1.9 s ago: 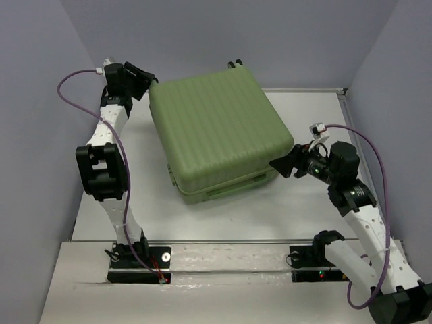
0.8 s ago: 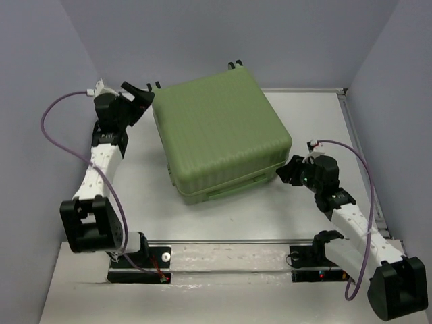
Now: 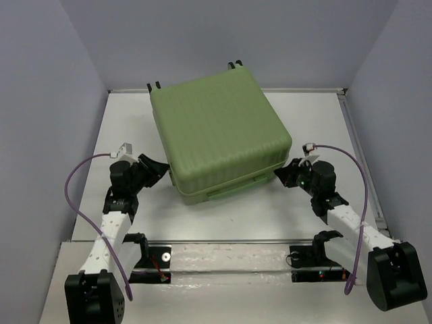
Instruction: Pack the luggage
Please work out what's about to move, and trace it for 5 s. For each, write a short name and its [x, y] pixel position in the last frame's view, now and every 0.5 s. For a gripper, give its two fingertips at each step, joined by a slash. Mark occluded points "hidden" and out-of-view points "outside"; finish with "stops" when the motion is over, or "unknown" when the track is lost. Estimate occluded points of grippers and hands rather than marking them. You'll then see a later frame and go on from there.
green hard-shell suitcase: [218, 134] [223, 133] [227, 132] [236, 131] [238, 131] [238, 131] [238, 131] [238, 131] [232, 134] [221, 129] [218, 127]
robot's left gripper: [162, 169]/[168, 165] [175, 170]/[179, 167] [183, 168]/[186, 167] [175, 169]/[190, 161] [153, 112]/[170, 101] [162, 100]/[174, 86] [172, 94]/[181, 80] [173, 79]/[176, 72] [154, 90]/[157, 82] [142, 115]/[142, 115] [153, 137]/[153, 137]
robot's right gripper: [275, 169]/[275, 169] [261, 182]/[261, 182] [193, 207]/[193, 207] [198, 214]/[204, 210] [223, 228]/[228, 226] [233, 224]/[237, 223] [233, 226]/[237, 224] [233, 225]/[246, 222] [260, 185]/[270, 187] [263, 161]/[272, 163] [269, 172]/[269, 172]

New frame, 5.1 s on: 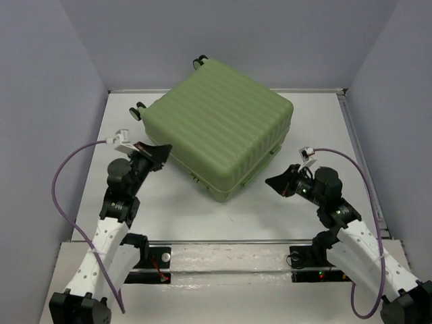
robot's left gripper: [168, 144]/[168, 144] [200, 178]/[200, 178] [205, 180]/[205, 180] [211, 182]/[211, 182] [223, 180]/[223, 180] [197, 149]/[212, 149] [144, 123]/[158, 111] [144, 116]/[155, 102] [148, 113]/[157, 98] [147, 110]/[154, 95] [148, 112]/[153, 97]
robot's right gripper: [265, 180]/[265, 180] [228, 210]/[235, 205] [224, 195]/[231, 191] [225, 198]/[225, 198] [196, 207]/[196, 207] [214, 217]/[214, 217] [226, 213]/[226, 213] [225, 217]/[226, 217] stops

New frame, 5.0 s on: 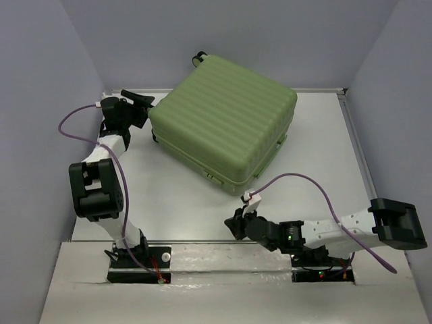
green hard-shell suitcase: [223, 122] [223, 122] [223, 122] [219, 128] [212, 138] [211, 139] [212, 138] [213, 138] [214, 138] [219, 137] [229, 135]
robot's left gripper: [148, 112]/[153, 97] [149, 108]/[153, 92] [150, 103]/[151, 93] [142, 117]/[144, 107] [132, 146]/[134, 137] [134, 152]/[138, 142] [136, 150]/[140, 140] [137, 150]/[141, 140] [138, 150]/[142, 140] [135, 151]/[139, 141] [158, 155]/[164, 147]
robot's right gripper: [224, 220]/[224, 220] [225, 221]/[225, 221] [231, 215]/[236, 212] [262, 172]/[271, 173] [268, 139]/[275, 139] [271, 176]/[271, 176] [255, 196]/[260, 194] [255, 194]/[260, 192] [257, 192]/[258, 192] [230, 193]/[230, 193] [217, 192]/[217, 192]

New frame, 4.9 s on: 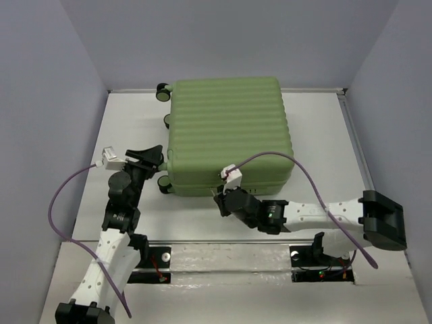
green hard-shell suitcase: [227, 136] [238, 131] [245, 127] [246, 126] [246, 126] [246, 126] [249, 125] [252, 123] stops
robot's left gripper: [155, 154]/[161, 146] [192, 165]/[199, 160] [220, 162]/[229, 160] [218, 163]/[226, 161] [218, 164]/[226, 161] [218, 164]/[226, 161] [230, 164]/[240, 162] [233, 166]/[243, 164] [170, 125]/[192, 122] [157, 156]/[177, 150] [160, 151]/[179, 148]
robot's right gripper: [213, 197]/[213, 197] [236, 178]/[236, 178] [224, 216]/[224, 216] [259, 182]/[267, 182] [263, 177]/[269, 176] [262, 176]/[262, 176] [229, 195]/[229, 195] [221, 185]/[221, 185] [218, 206]/[230, 200] [215, 203]/[234, 197] [222, 184]/[246, 184]

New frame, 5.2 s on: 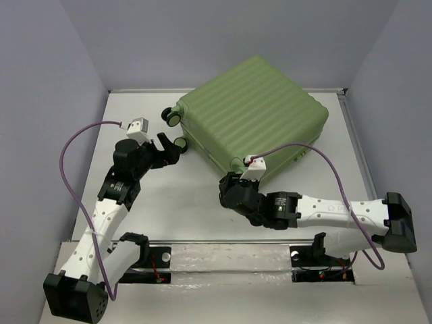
green hard-shell suitcase: [252, 123] [254, 127] [259, 132] [258, 132] [257, 131] [237, 125] [227, 118] stops
robot's left gripper: [160, 151]/[180, 148] [162, 149]/[181, 146] [190, 153]/[208, 158] [181, 158]/[199, 162] [187, 160]/[197, 161] [185, 166]/[196, 166] [190, 170]/[201, 169] [203, 171]/[213, 170] [198, 172]/[208, 171] stops
robot's right gripper: [223, 182]/[237, 182] [273, 190]/[276, 190] [289, 198]/[292, 198] [287, 197]/[290, 198] [286, 195]/[289, 195] [283, 179]/[287, 180] [283, 155]/[286, 155] [272, 171]/[280, 170] [279, 157]/[286, 158] [275, 156]/[282, 155] [278, 154]/[284, 154]

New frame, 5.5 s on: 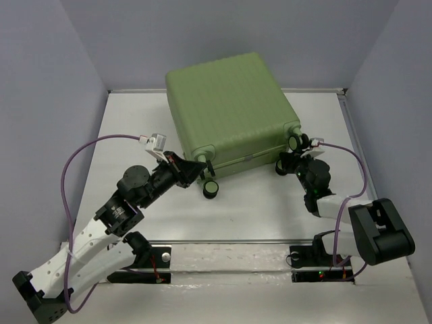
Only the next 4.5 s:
robot's left gripper: [205, 163]/[205, 163] [192, 169]/[209, 170] [201, 172]/[219, 174] [206, 170]/[216, 170] [207, 170]/[217, 169] [213, 170]/[223, 168] [209, 170]/[219, 169] [209, 171]/[219, 169] [209, 171]/[219, 169] [214, 170]/[224, 168]
robot's right gripper: [282, 151]/[285, 151] [283, 151]/[283, 151] [282, 153]/[282, 153] [278, 154]/[278, 154] [248, 170]/[248, 170] [195, 206]/[195, 206] [255, 171]/[263, 170] [255, 164]/[265, 163] [257, 158]/[257, 158] [212, 182]/[212, 182]

